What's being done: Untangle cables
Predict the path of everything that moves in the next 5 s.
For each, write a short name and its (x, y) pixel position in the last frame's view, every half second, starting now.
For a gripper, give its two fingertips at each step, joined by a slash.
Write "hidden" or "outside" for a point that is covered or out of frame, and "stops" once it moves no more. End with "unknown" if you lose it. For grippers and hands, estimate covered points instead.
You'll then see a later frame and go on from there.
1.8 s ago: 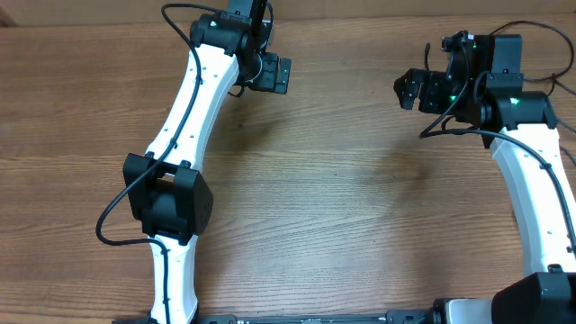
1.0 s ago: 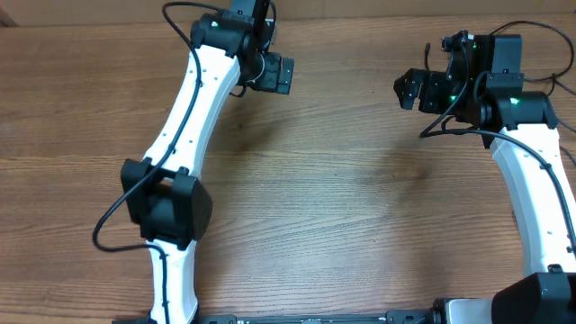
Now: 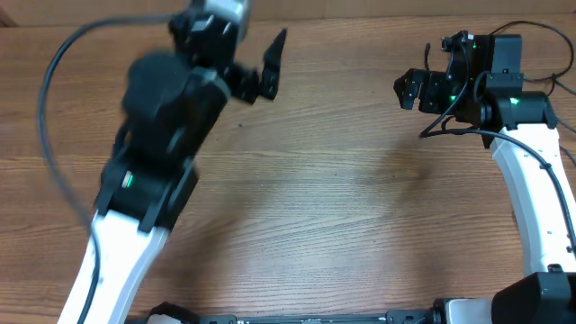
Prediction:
robot's left gripper: (216, 11)/(279, 37) (154, 78)/(223, 99) (147, 149)/(211, 165) (161, 173)/(218, 185) (161, 180)/(212, 185) (157, 191)/(204, 188) stops

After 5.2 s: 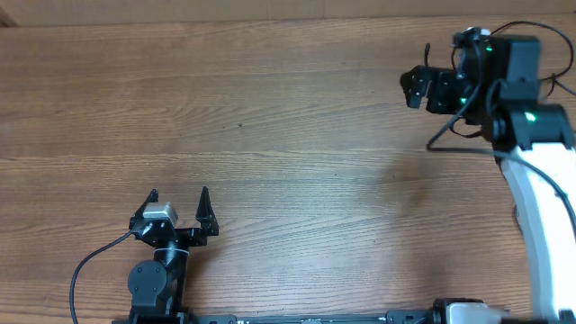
robot's right gripper: (404, 80)/(449, 83) (408, 88)/(454, 83) (389, 144)/(430, 129) (392, 162)/(434, 148) (388, 186)/(428, 173) (390, 188)/(432, 175) (395, 191)/(438, 177) (396, 191)/(441, 176) (406, 186)/(454, 176) (410, 184)/(459, 177) (410, 184)/(459, 177)

